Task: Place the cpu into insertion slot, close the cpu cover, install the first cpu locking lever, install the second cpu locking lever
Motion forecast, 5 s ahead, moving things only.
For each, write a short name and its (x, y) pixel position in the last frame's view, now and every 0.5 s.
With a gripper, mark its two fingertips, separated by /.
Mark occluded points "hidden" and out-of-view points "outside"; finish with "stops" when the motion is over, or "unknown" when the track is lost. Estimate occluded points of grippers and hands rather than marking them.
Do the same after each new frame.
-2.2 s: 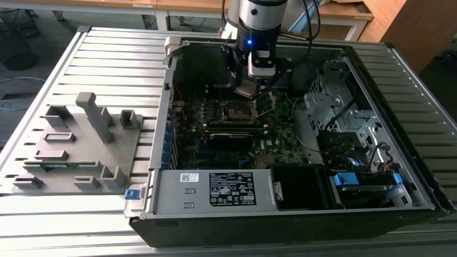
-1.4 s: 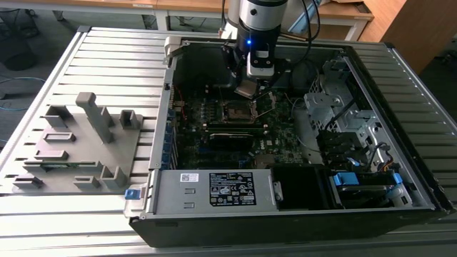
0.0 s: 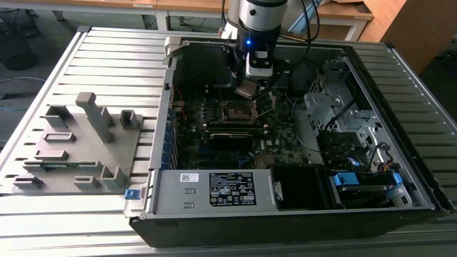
gripper: (258, 94)/(241, 87) (258, 95)/(242, 87) (258, 96)/(243, 87) (258, 97)/(244, 87) (258, 98)/(245, 87) (258, 98)/(245, 87) (258, 98)/(245, 88) (257, 99)/(245, 88) (257, 101)/(246, 89) stops

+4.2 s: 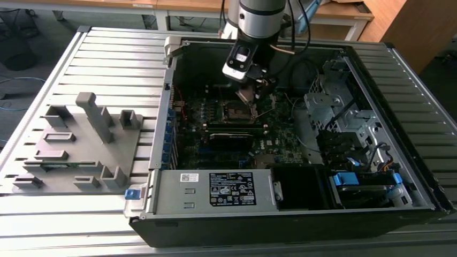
gripper: (257, 101)/(246, 90) (256, 103)/(247, 91) (256, 104)/(248, 91) (256, 104)/(248, 91) (255, 104)/(246, 91) (253, 104)/(245, 92) (252, 106)/(244, 93) (251, 107)/(245, 94) stops

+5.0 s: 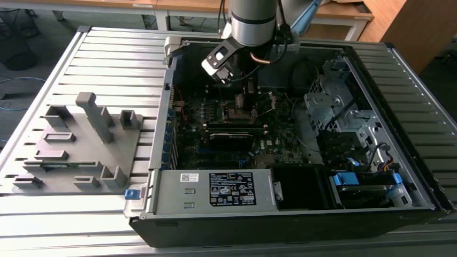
gripper: (249, 110)/(248, 96) (249, 110)/(248, 96) (246, 110)/(245, 97) (246, 110)/(244, 97) (246, 111)/(244, 97) (246, 112)/(243, 99) (246, 113)/(243, 99) (245, 113)/(242, 100) stops

